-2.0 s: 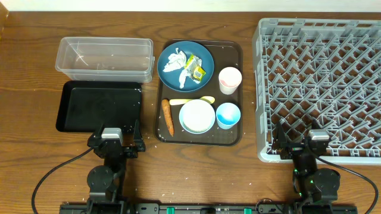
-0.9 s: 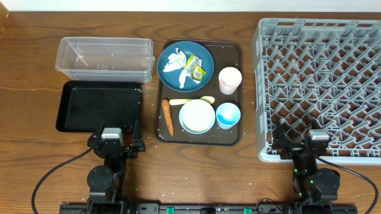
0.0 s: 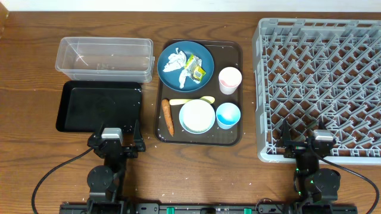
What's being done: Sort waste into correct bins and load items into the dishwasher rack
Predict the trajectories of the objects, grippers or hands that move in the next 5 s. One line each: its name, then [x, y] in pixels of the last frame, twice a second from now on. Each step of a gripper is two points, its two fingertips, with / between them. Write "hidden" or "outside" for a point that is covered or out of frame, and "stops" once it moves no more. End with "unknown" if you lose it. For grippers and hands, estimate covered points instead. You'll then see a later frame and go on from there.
crumpled white napkin: [177, 64] [177, 64] [177, 64] [177, 64] [177, 65] [178, 67] [180, 69] [181, 68] hidden [120, 65] [118, 67]
yellow snack wrapper: [195, 69] [195, 69] [195, 69] [195, 69] [195, 70] [196, 71] [192, 73] [181, 65] [154, 47] [134, 64] [134, 66]
robot's left gripper: [105, 122]/[136, 121] [113, 119]/[144, 121] [123, 68]/[154, 71] [169, 45]/[197, 50] [169, 53]/[196, 52] [170, 62]/[195, 61] [176, 68]/[189, 67] [186, 65]/[187, 65] [141, 38]/[142, 38] [114, 63]/[125, 54] [110, 51]/[130, 38]
robot's right gripper: [285, 120]/[318, 122] [276, 119]/[311, 112] [278, 104]/[314, 95] [271, 86]/[303, 79] [265, 90]/[295, 84] stops

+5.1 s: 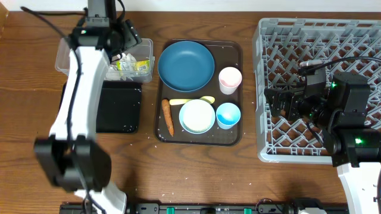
pink cup: [230, 80] [230, 80] [230, 80] [230, 81] [231, 83] [229, 78] [222, 55] [228, 57] [231, 58] [267, 58] [296, 83]
robot's left gripper: [114, 47]/[136, 35] [187, 56]/[213, 59] [210, 75]/[232, 81] [214, 77]/[228, 81] [220, 81]/[224, 82] [217, 78]/[218, 78] [213, 55]/[213, 54] [220, 57]/[220, 57] [225, 61]/[225, 60] [219, 59]/[222, 57] [187, 65]/[194, 63]
robot's right gripper: [265, 91]/[295, 85] [267, 90]/[297, 85] [267, 92]/[297, 88] [268, 93]/[297, 88] [268, 93]/[297, 88] [268, 91]/[297, 87] [256, 66]/[280, 54] [240, 69]/[254, 49] [228, 69]/[234, 56] [260, 61]/[268, 54] [294, 89]/[309, 93]

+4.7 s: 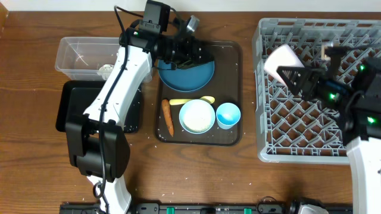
pink cup: [285, 64] [304, 96] [291, 116] [283, 115] stops
light blue cup: [228, 115] [228, 115] [228, 115] [228, 115] [228, 115] [228, 115] [224, 105] [216, 87] [211, 71] [214, 61] [213, 56]
robot's left gripper: [207, 60]/[211, 58] [178, 67]/[185, 66] [170, 69]/[177, 68] [169, 71]/[176, 70] [171, 73]/[178, 72] [206, 95]/[218, 100] [210, 106]/[221, 109] [212, 106]/[213, 106] [193, 68]/[194, 68] [201, 63]/[201, 62] [201, 61]/[201, 61]
robot's right gripper: [279, 70]/[290, 70] [297, 99]/[316, 103] [283, 115]/[300, 118] [275, 114]/[291, 116] [268, 113]/[297, 118] [277, 90]/[310, 93] [278, 90]/[310, 93] [276, 86]/[308, 89] [249, 57]/[270, 49] [215, 69]/[227, 48] [209, 71]/[215, 55]

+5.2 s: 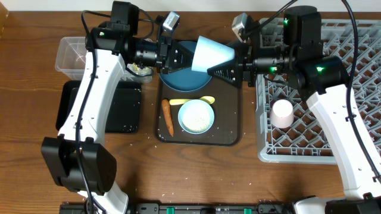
light blue cup: [212, 55] [213, 53] [219, 52] [252, 58] [324, 93] [329, 108] [320, 116] [317, 115] stops
robot's left gripper: [201, 61]/[201, 61] [201, 62]/[202, 61] [199, 63]/[200, 62] [193, 65]/[195, 64] [181, 66]/[184, 65] [178, 66]/[182, 66] [177, 67]/[181, 67] [177, 67]/[181, 67] [177, 67]/[181, 67] [175, 70]/[180, 69] [187, 95]/[193, 96]
robot's right gripper: [209, 70]/[215, 55] [211, 67]/[216, 52] [217, 62]/[224, 48] [241, 71]/[255, 63] [325, 102]/[346, 109] [322, 111]/[341, 120] [309, 115]/[331, 124] [305, 111]/[335, 123] [310, 105]/[338, 116] [306, 68]/[338, 76] [277, 61]/[309, 64]

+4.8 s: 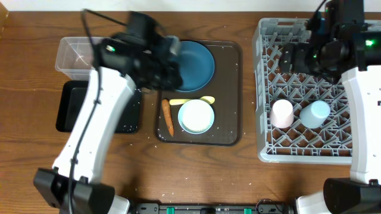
light blue bowl: [196, 117] [196, 117] [196, 117] [196, 117] [196, 117] [196, 116] [194, 118] [191, 120] [193, 115] [155, 97] [119, 93]
white rice: [197, 117] [197, 117] [197, 117] hidden hidden hidden [192, 121] [191, 122] [193, 117] [155, 99] [117, 96]
robot's left gripper: [178, 85]/[184, 85] [179, 104]/[185, 104] [195, 105]/[203, 106] [209, 118]/[218, 120] [205, 118]/[214, 120] [208, 124]/[216, 127] [208, 125]/[213, 126] [207, 125]/[208, 125] [210, 117]/[211, 117] [170, 92]/[171, 92] [126, 85]/[126, 84]
robot's right gripper: [278, 62]/[311, 66] [273, 61]/[304, 64] [260, 66]/[290, 67] [261, 66]/[291, 66] [261, 66]/[291, 66] [261, 67]/[291, 68] [263, 69]/[293, 69] stops

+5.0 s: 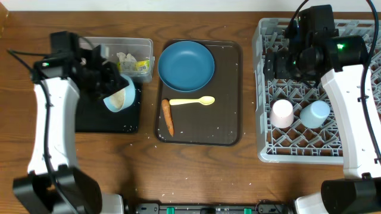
light blue bowl: [119, 93] [115, 95] [111, 91] [107, 85] [105, 82] [105, 83] [102, 84] [105, 84] [130, 90] [168, 103] [193, 114]
white rice: [117, 96] [110, 105] [105, 112] stops
robot's left gripper: [126, 85]/[126, 84] [114, 85]/[114, 84] [106, 82]/[106, 81] [94, 74]/[94, 74] [94, 73]/[94, 73] [94, 75]/[94, 74] [92, 74]/[92, 73] [92, 76]/[92, 76] [126, 78]/[126, 77] [193, 109]/[194, 109] [208, 118]/[209, 118]

